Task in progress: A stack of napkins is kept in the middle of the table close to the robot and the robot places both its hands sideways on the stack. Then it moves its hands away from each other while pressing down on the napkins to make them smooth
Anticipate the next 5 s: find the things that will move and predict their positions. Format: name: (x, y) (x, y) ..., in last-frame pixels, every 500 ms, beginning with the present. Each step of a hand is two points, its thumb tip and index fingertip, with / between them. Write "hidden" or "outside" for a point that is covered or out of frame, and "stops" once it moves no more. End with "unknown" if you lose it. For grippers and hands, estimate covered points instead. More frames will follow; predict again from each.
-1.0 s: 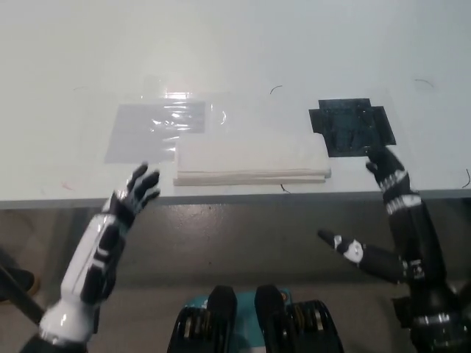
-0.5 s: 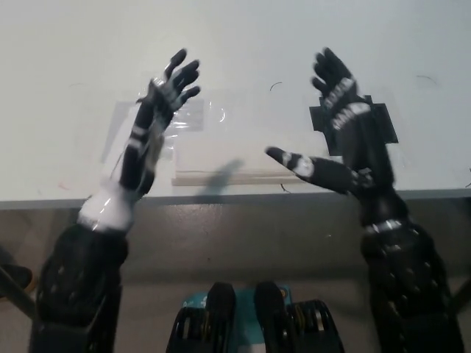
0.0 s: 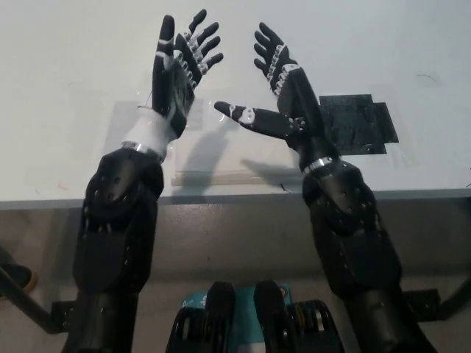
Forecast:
left robot hand: (169, 17)/(204, 11) (180, 29)/(212, 42) (197, 43)/(223, 60) (206, 57)/(229, 74) (205, 73)/(227, 87) (195, 75)/(215, 87) (130, 72)/(152, 85) (75, 58)/(101, 65) (85, 113)/(112, 107) (92, 220)/(117, 194) (100, 247)/(126, 218)
right robot hand: (216, 105)/(261, 24) (219, 88)/(267, 35) (247, 96)/(288, 64) (235, 113)/(277, 85) (222, 126)/(260, 86) (234, 125)/(273, 87) (285, 115)/(327, 83) (313, 109)/(357, 74) (355, 146)/(402, 87) (354, 231)/(419, 154) (335, 264)/(390, 190)

